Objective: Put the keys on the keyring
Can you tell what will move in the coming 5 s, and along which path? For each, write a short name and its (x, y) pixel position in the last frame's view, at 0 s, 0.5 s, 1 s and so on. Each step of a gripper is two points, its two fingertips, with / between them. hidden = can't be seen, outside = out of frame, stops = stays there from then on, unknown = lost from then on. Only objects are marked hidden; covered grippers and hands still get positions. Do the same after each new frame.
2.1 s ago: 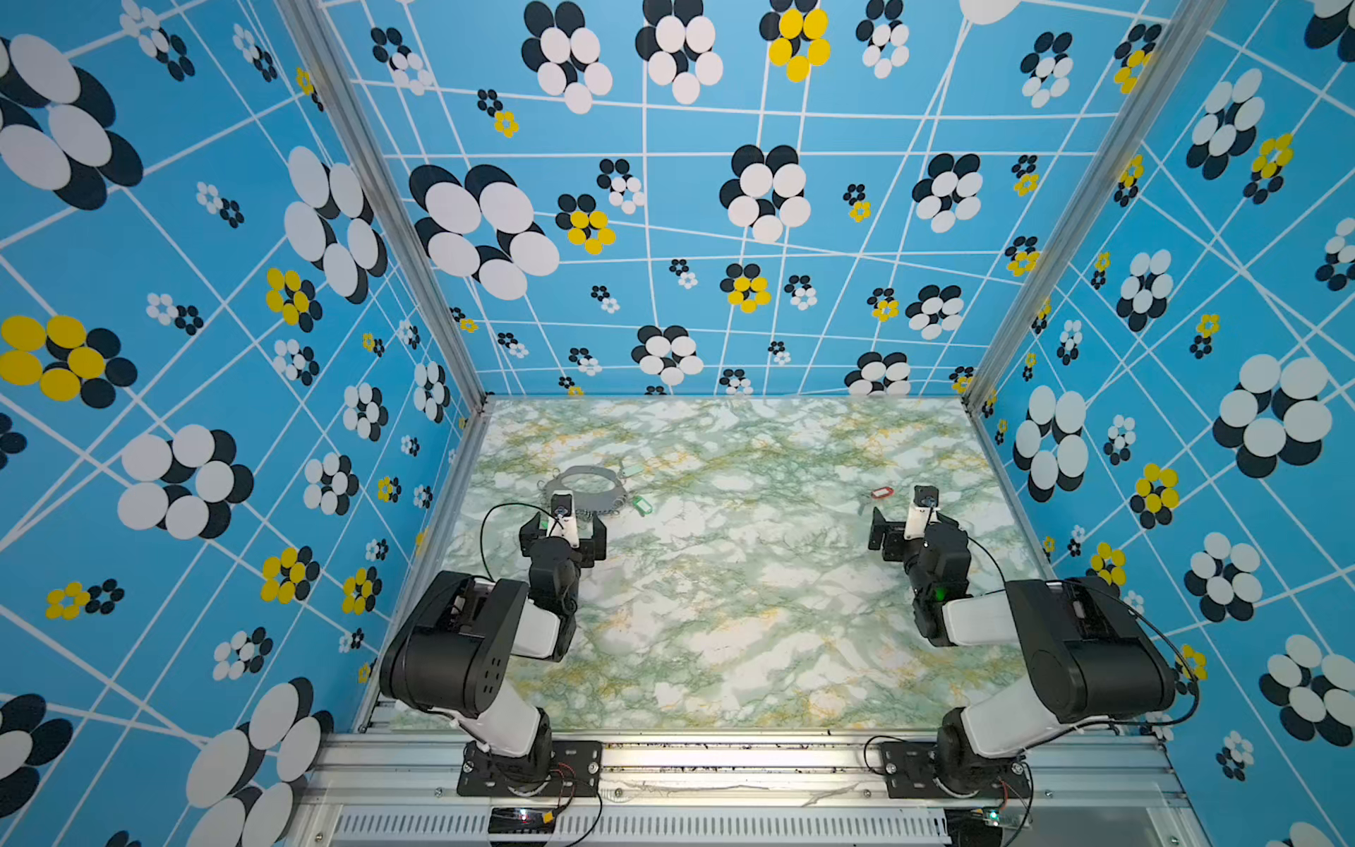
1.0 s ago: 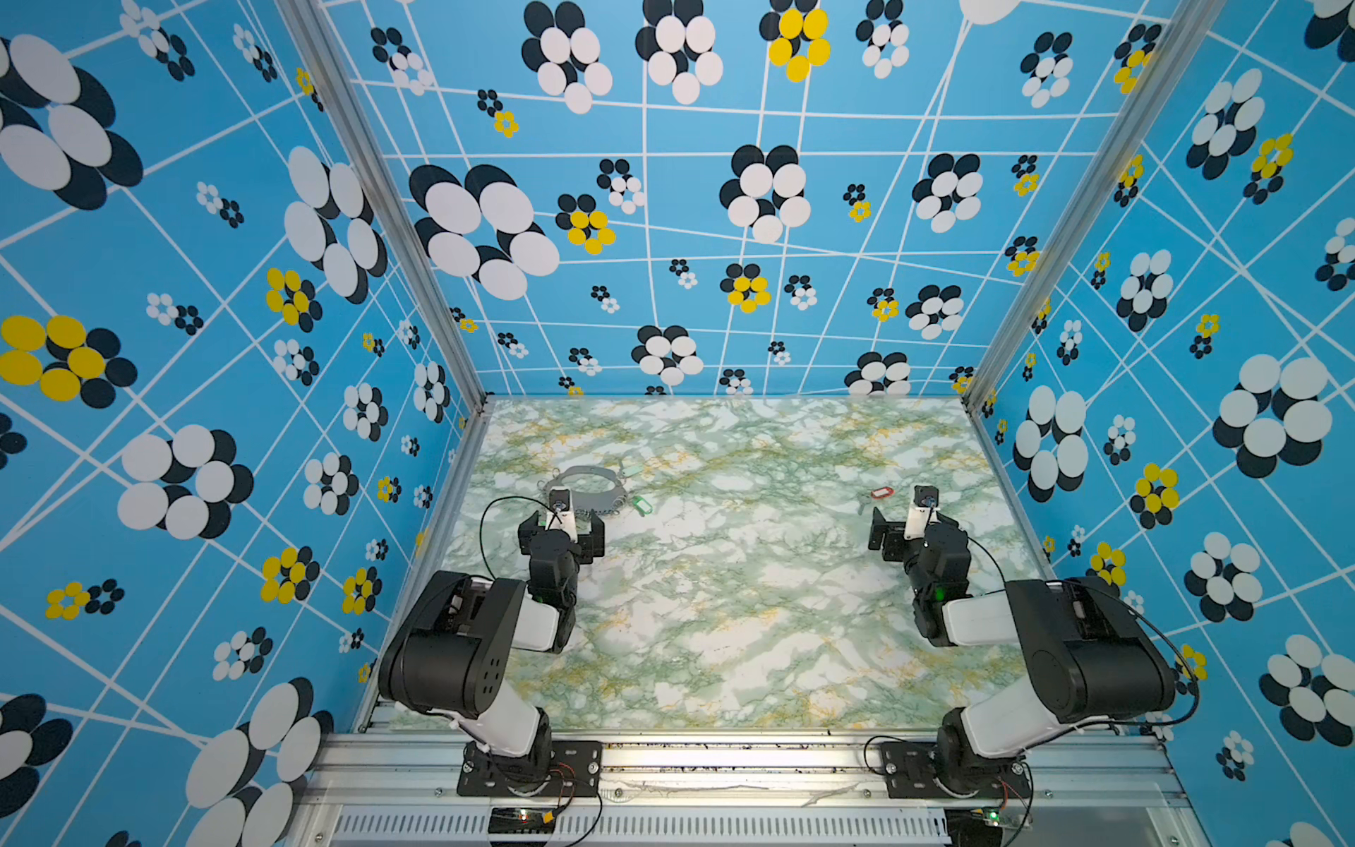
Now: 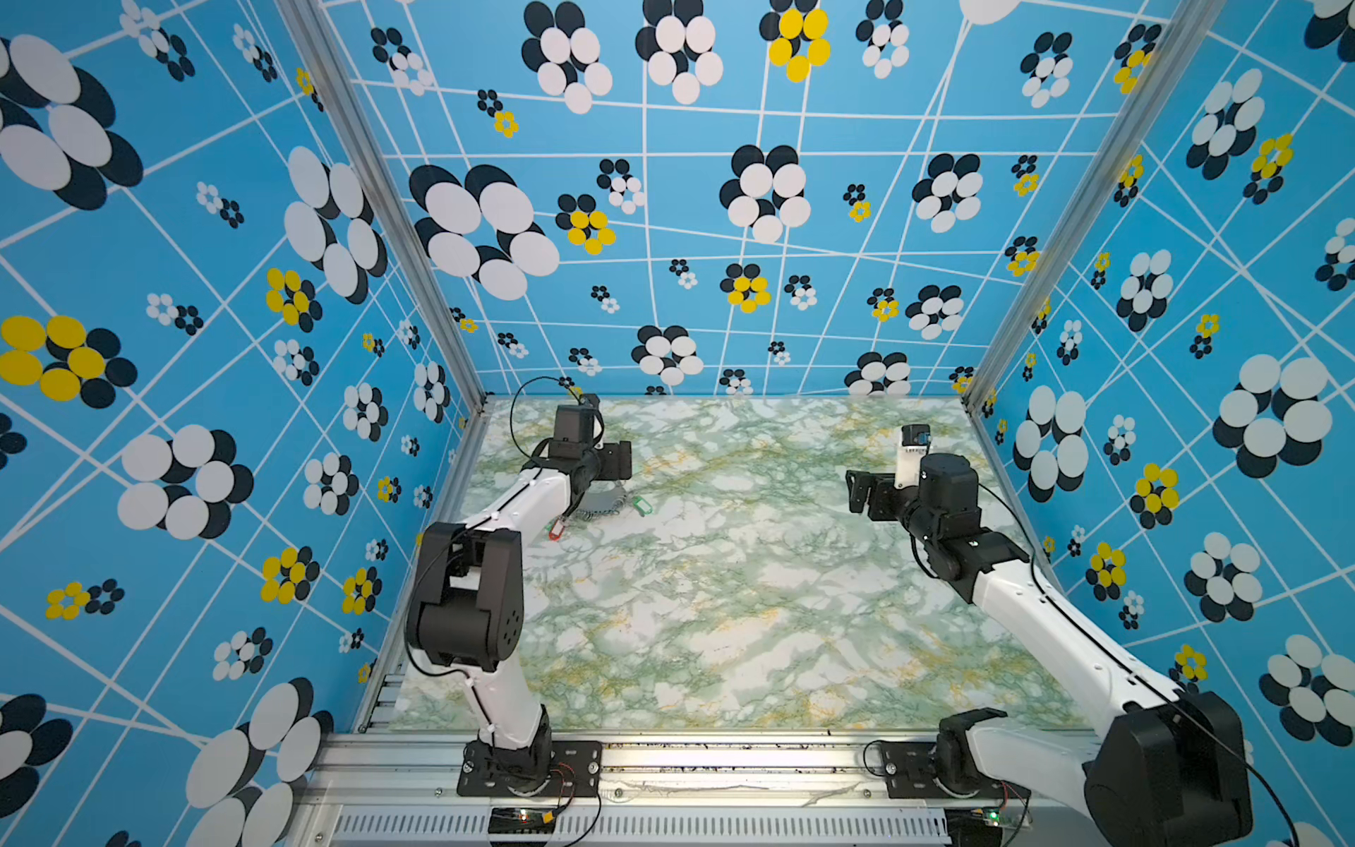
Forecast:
large metal keyring plate with tagged keys: (586, 491) (586, 491) (586, 491) (586, 491) (625, 539) (665, 578) (698, 564) (716, 560) stops
robot's left gripper: (583, 455)/(628, 455) (592, 475)/(625, 470) (583, 482)/(608, 478) (586, 489)/(605, 485) (620, 560)/(634, 555) (709, 565)/(719, 559) (713, 534)/(734, 529) (721, 565)/(742, 569) (727, 579)/(743, 589) (722, 581)/(736, 592) (738, 576)/(739, 576)
robot's right gripper: (849, 474)/(900, 474) (844, 490)/(894, 490) (839, 489)/(889, 488) (840, 489)/(890, 487) (841, 492)/(890, 489) (836, 506)/(883, 503) (812, 520)/(857, 516) stops

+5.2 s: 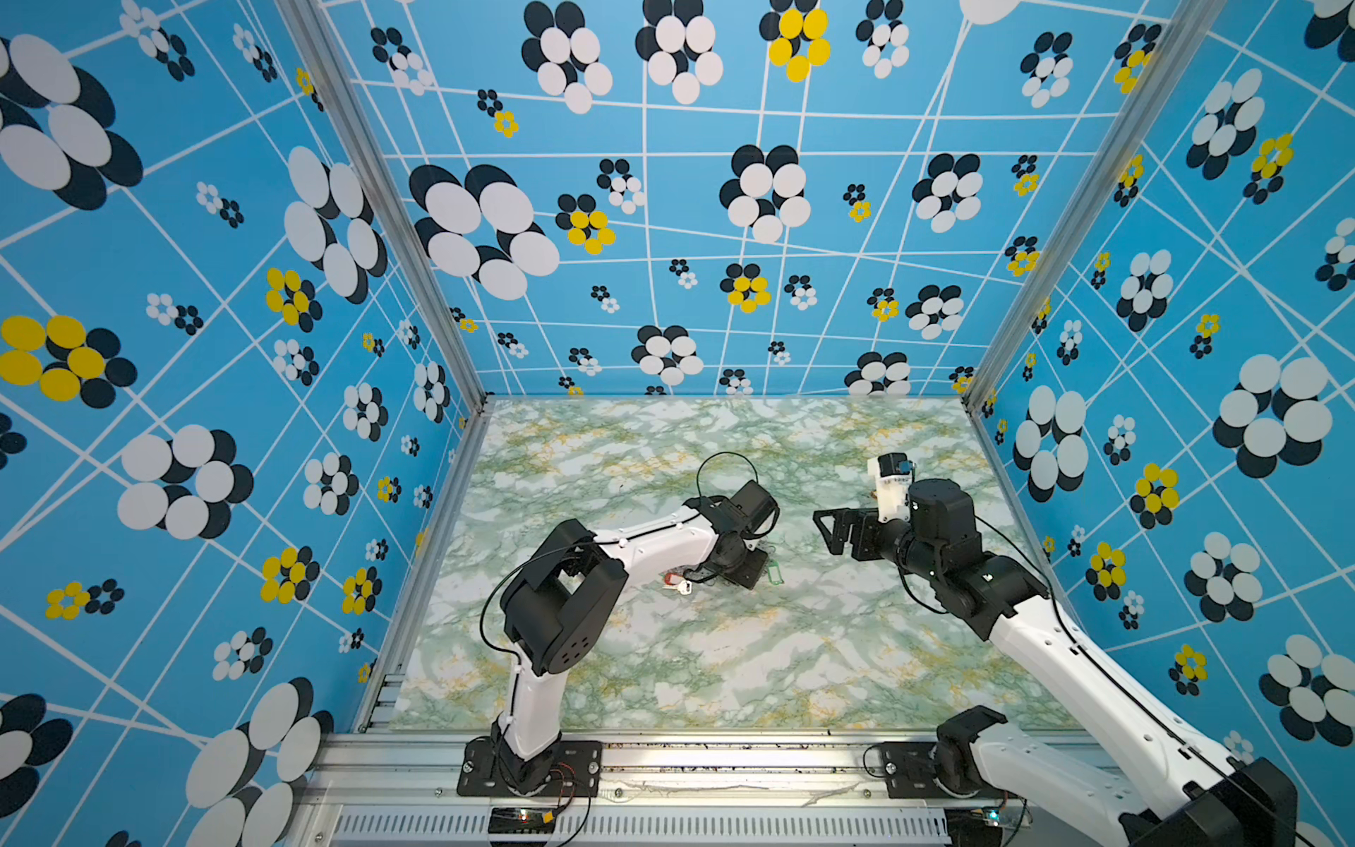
large metal keyring plate with tagged keys: (726, 559) (733, 557) (771, 561) (764, 573) (763, 584) (769, 591) (771, 589) (769, 594) (764, 610) stops
robot's left gripper: (745, 574)/(746, 574) (751, 567)/(752, 567) (760, 552)/(761, 553) (760, 551)/(761, 552) (770, 555)/(770, 556) (771, 555)/(771, 556) (772, 547)/(773, 548) (774, 542)/(774, 543) (766, 579)/(766, 580) (770, 598)/(770, 600) (765, 576)/(765, 577)
robot's right gripper: (816, 515)/(861, 513) (816, 515)/(862, 513) (805, 521)/(846, 511) (790, 555)/(816, 529) (783, 554)/(808, 531) (788, 559)/(811, 533) (789, 579)/(806, 553) (773, 608)/(779, 583) (797, 586)/(817, 551) (796, 610)/(801, 559) (796, 608)/(795, 600)

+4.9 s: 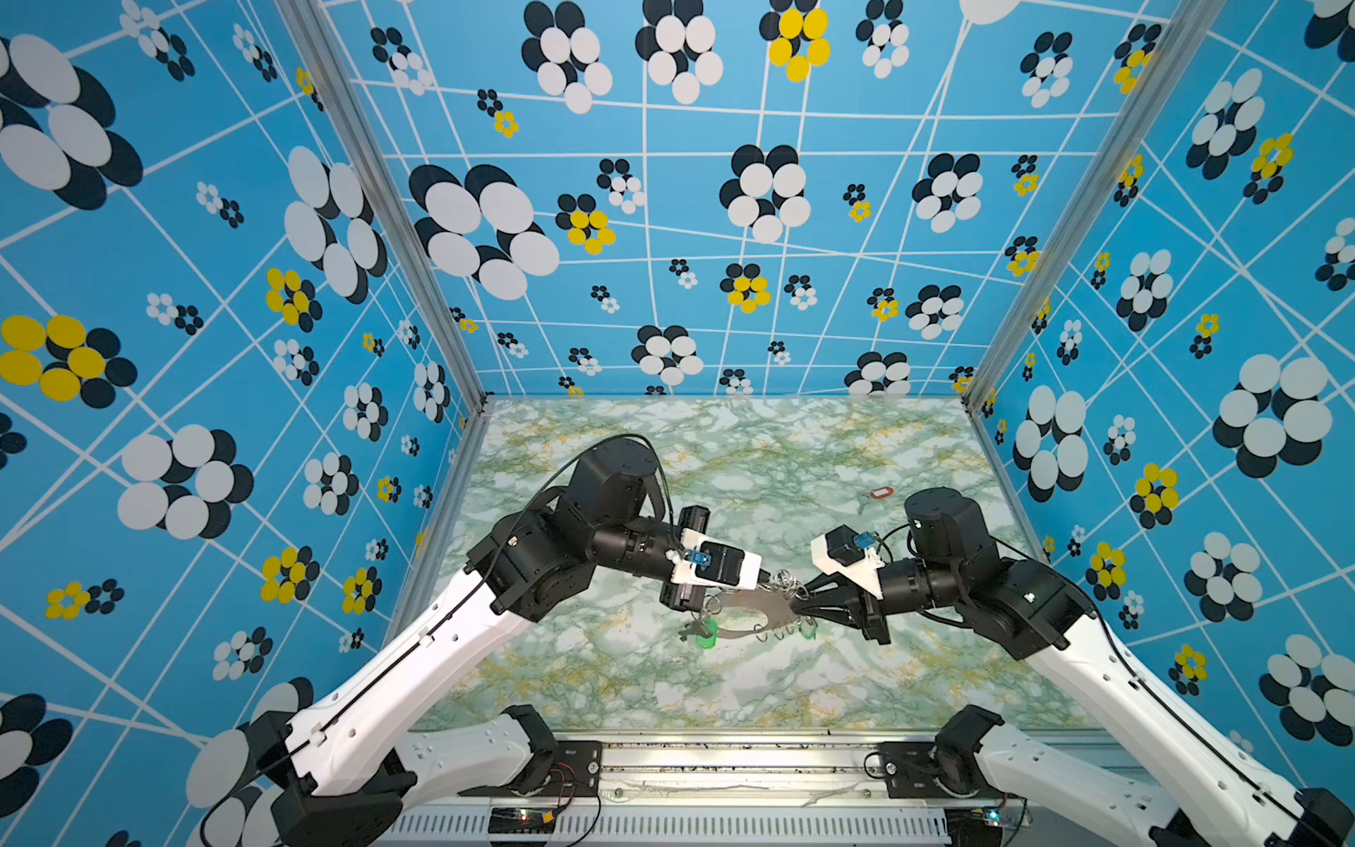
large metal keyring plate with tagged keys: (754, 610) (756, 604) (770, 583) (780, 572) (775, 567) (763, 551) (763, 539) stops
robot's left gripper: (768, 578)/(768, 579) (746, 519)/(751, 573) (724, 487)/(741, 548) (771, 518)/(778, 578) (786, 546)/(788, 561) (772, 539)/(773, 543) (758, 511)/(760, 514) stops
robot's right gripper: (794, 608)/(793, 599) (808, 605)/(808, 597) (818, 584)/(819, 577) (822, 578)/(824, 572) (823, 583)/(824, 576) (828, 582)/(838, 546) (817, 597)/(826, 572) (809, 576)/(817, 560) (811, 566)/(819, 553) stops

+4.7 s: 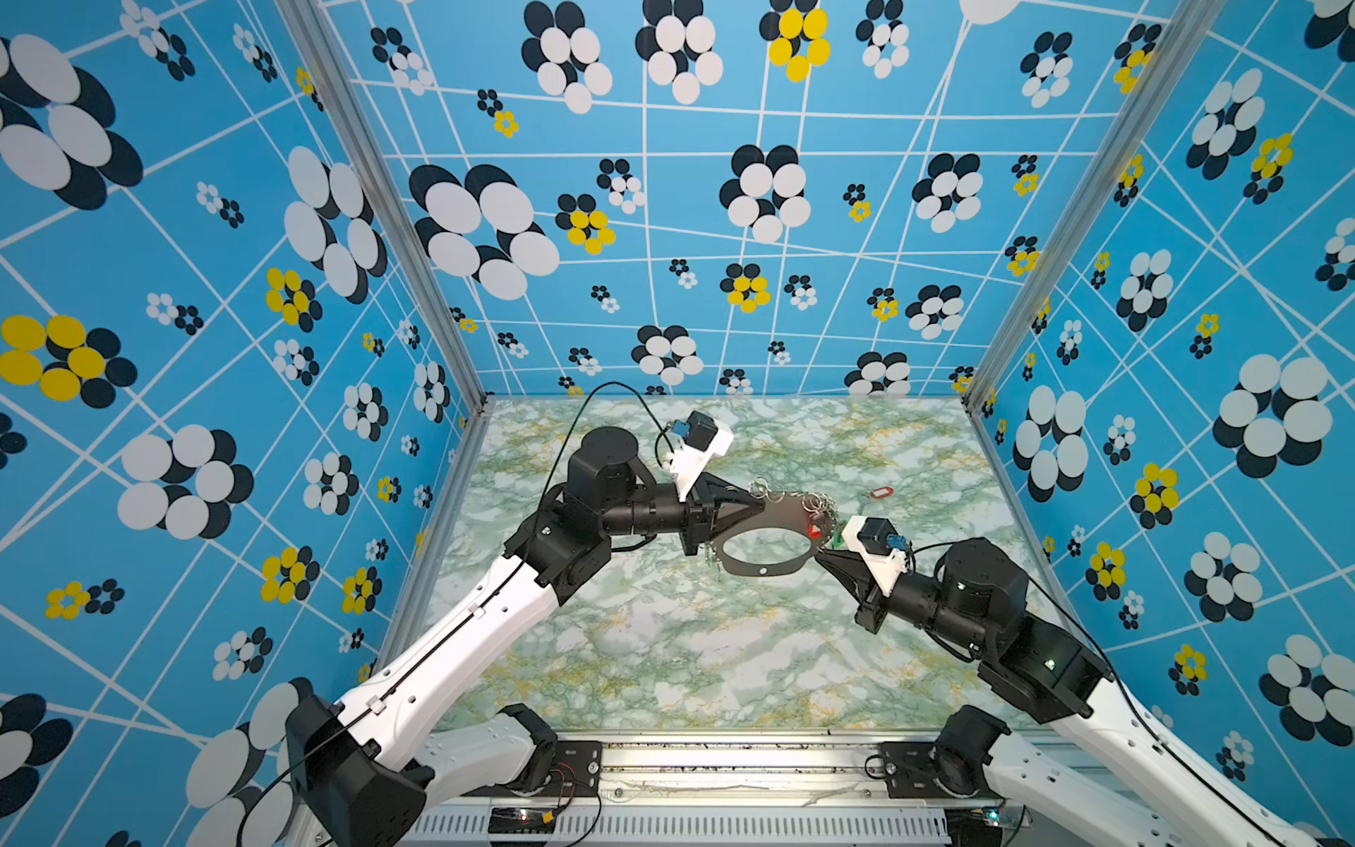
large metal keyring plate with tagged keys: (764, 534) (762, 544) (771, 560) (780, 576) (781, 597) (775, 580) (778, 584) stops
robot's left gripper: (762, 505)/(764, 508) (760, 502)/(762, 505) (760, 501)/(762, 504) (762, 502)/(763, 505) (757, 501)/(759, 504) (731, 489)/(756, 516) (781, 539)/(788, 553) (796, 542)/(798, 551) (802, 548)/(802, 551) stops
robot's right gripper: (811, 558)/(814, 554) (816, 560)/(816, 559) (815, 562)/(818, 557) (812, 558)/(817, 550) (819, 557)/(820, 557) (817, 587)/(817, 586) (809, 577)/(809, 577) (804, 556)/(805, 555) stops

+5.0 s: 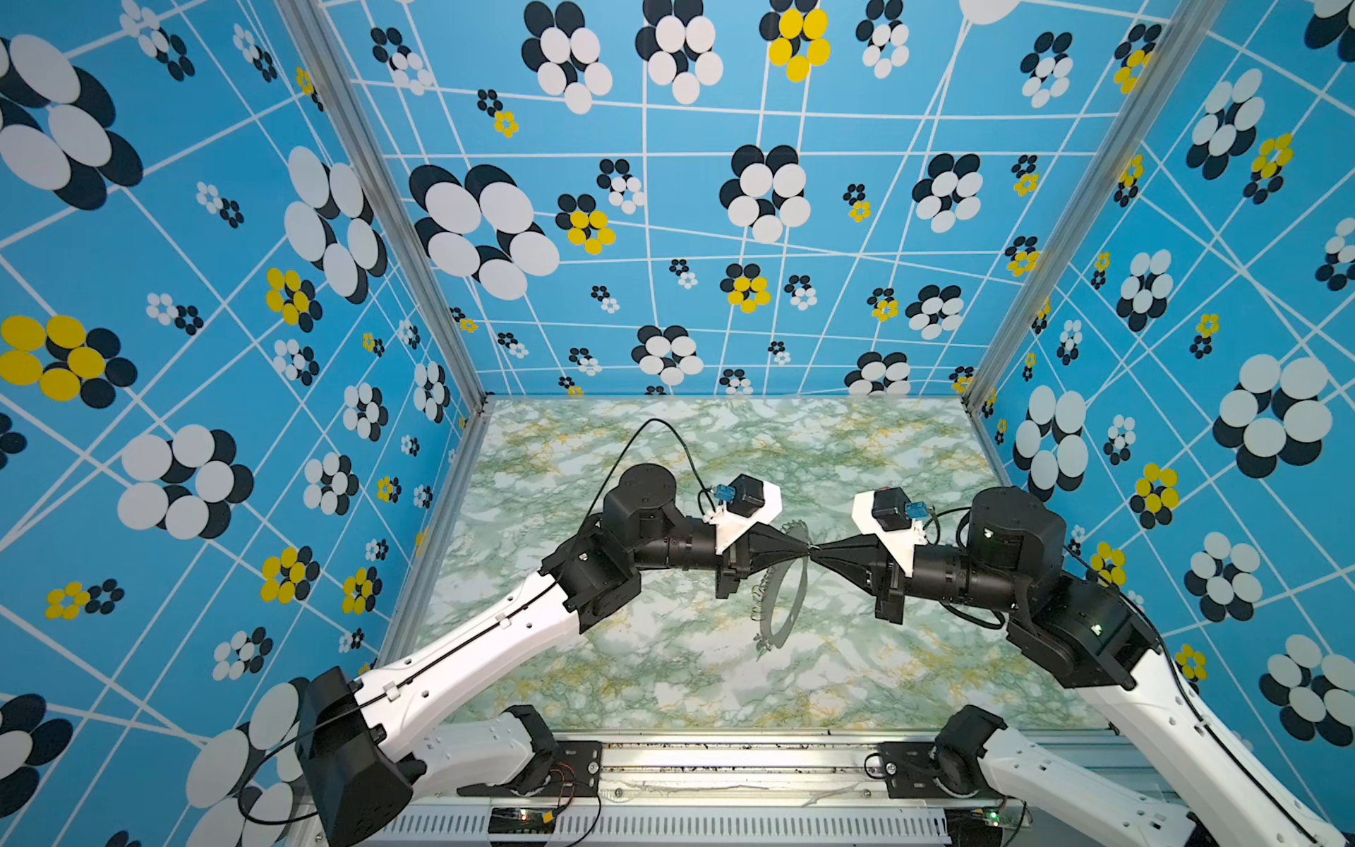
robot's left gripper: (808, 550)/(808, 552) (808, 550)/(808, 551) (805, 548)/(806, 549) (805, 548)/(806, 549) (805, 547)/(806, 549) (804, 547)/(805, 555) (806, 548)/(807, 559) (809, 554)/(810, 560) (810, 557)/(810, 559) (801, 564)/(801, 566) (796, 574)/(796, 576)
robot's right gripper: (810, 555)/(810, 554) (811, 560)/(812, 550) (817, 566)/(820, 550) (818, 558)/(819, 552) (816, 555)/(816, 554) (818, 555)/(818, 554) (818, 558)/(818, 557) (817, 561)/(817, 561) (817, 562)/(818, 561) (840, 555)/(853, 523) (832, 532)/(848, 506)

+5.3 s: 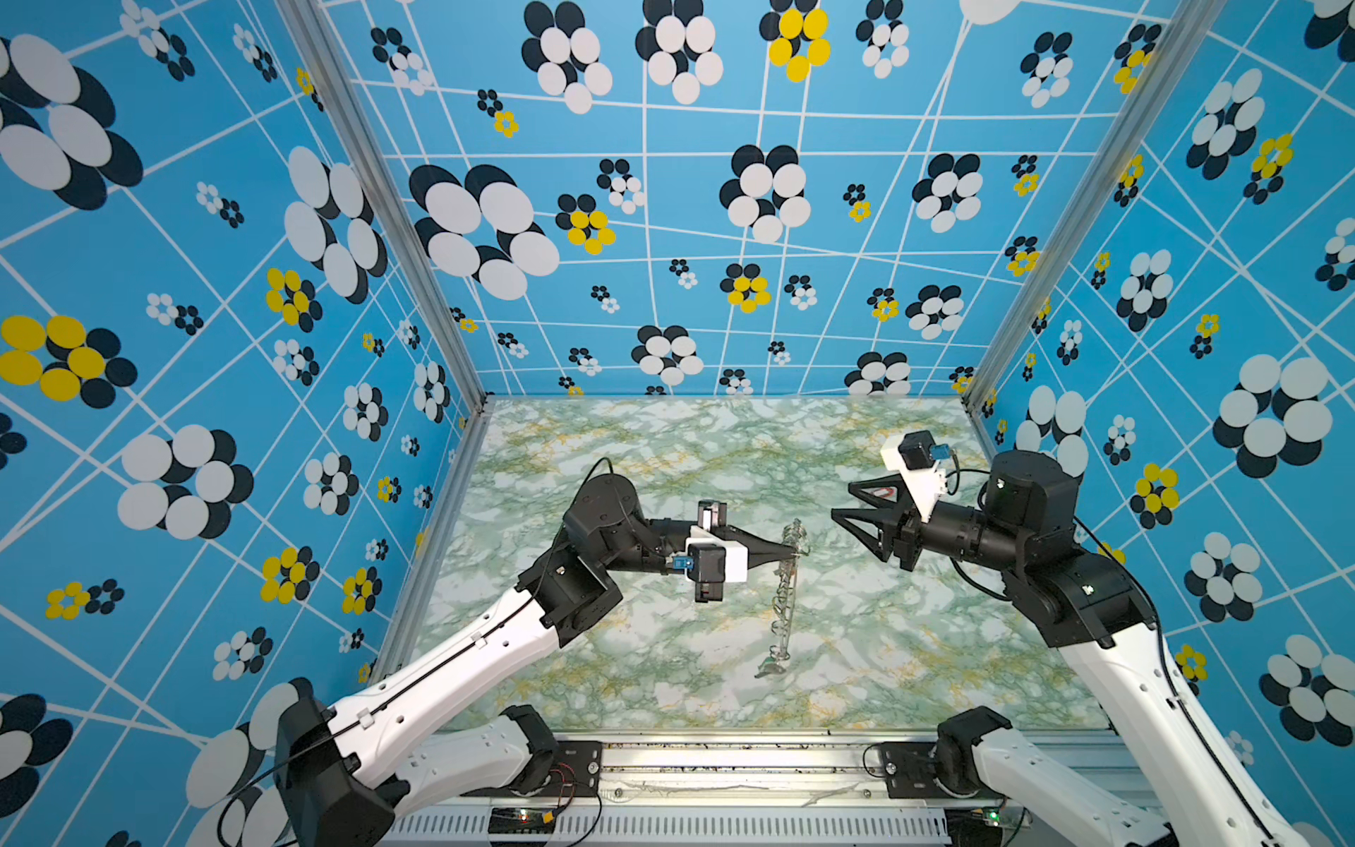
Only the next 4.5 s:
robot's left gripper: (794, 550)/(794, 552) (787, 512)/(787, 514) (786, 524)/(786, 525) (786, 528)/(786, 530) (787, 530)/(787, 531) (784, 533)/(784, 534) (783, 536)/(783, 537) (784, 548)/(784, 549) (784, 540)/(784, 541) (774, 530)/(774, 532)
robot's right gripper: (833, 512)/(848, 488) (828, 486)/(844, 467) (815, 517)/(815, 490) (800, 539)/(798, 515) (797, 533)/(796, 523) (795, 534)/(794, 530) (795, 534)/(794, 529) (798, 526)/(797, 518) (816, 484)/(830, 470) (860, 471)/(888, 473)

